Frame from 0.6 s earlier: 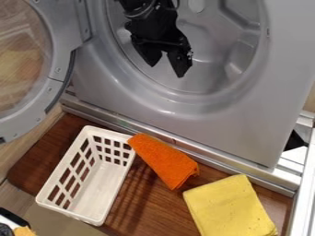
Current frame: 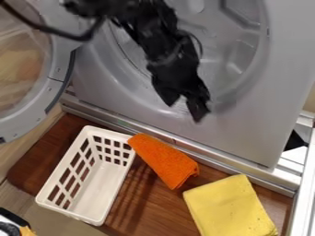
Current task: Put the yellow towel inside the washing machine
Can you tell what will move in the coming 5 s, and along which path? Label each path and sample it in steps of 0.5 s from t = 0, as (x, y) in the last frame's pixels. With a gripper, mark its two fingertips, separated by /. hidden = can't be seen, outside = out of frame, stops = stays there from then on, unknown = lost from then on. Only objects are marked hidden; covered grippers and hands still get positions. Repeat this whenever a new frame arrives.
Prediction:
yellow towel: (230, 213) (230, 213) (230, 213) (231, 213) (233, 213) (234, 207) (225, 173) (216, 139) (205, 102) (193, 70) (191, 70)
black robot gripper: (170, 105)/(198, 121) (184, 144)/(209, 165) (198, 182)/(221, 209) (208, 201)/(229, 226) (216, 207)/(235, 225) (220, 204)/(238, 216) (210, 166)/(230, 178) (200, 129)/(222, 140) (190, 91)/(210, 101) (180, 63)/(198, 68) (179, 66)/(193, 69)

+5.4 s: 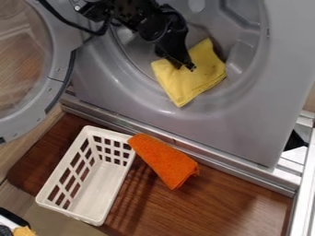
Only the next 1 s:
black robot gripper: (178, 68)/(192, 70) (167, 56)/(187, 71) (155, 50)/(179, 71)

